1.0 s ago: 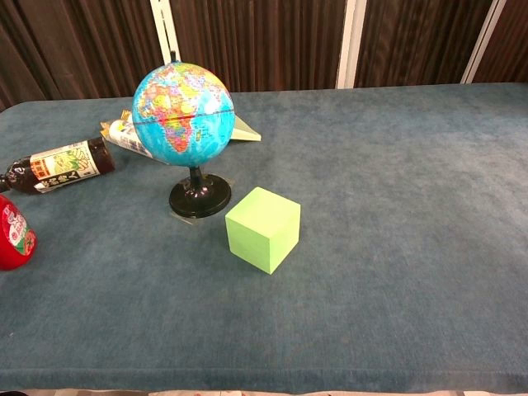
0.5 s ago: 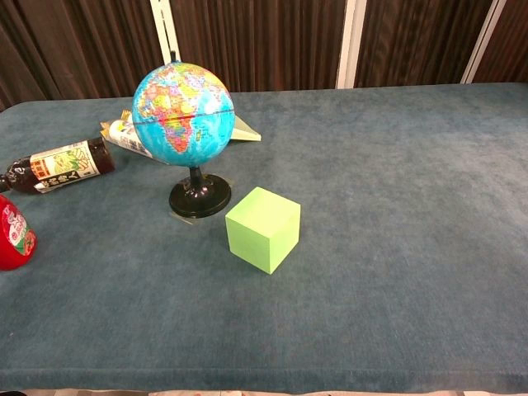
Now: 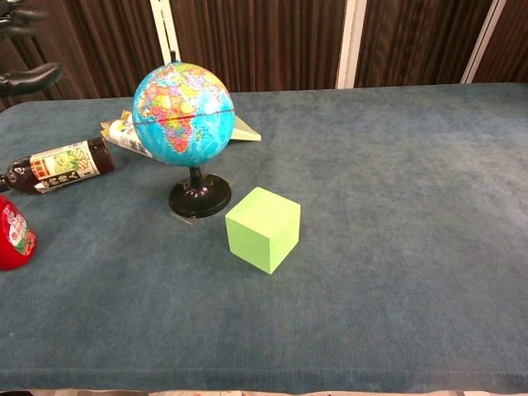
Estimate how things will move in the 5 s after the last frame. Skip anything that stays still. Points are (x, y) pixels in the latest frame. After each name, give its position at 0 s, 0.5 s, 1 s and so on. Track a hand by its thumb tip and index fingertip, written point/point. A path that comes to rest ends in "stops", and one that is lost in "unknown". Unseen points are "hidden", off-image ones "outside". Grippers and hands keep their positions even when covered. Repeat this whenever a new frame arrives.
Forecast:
left robot hand: (60, 68)/(48, 14) (148, 49)/(135, 0) (176, 60)/(162, 2) (175, 66)/(161, 12) (158, 65)/(149, 17) (150, 69)/(138, 18) (160, 62)/(147, 6) (186, 59)/(174, 1) (184, 68)/(170, 12) (166, 67)/(158, 19) (154, 69)/(146, 23)

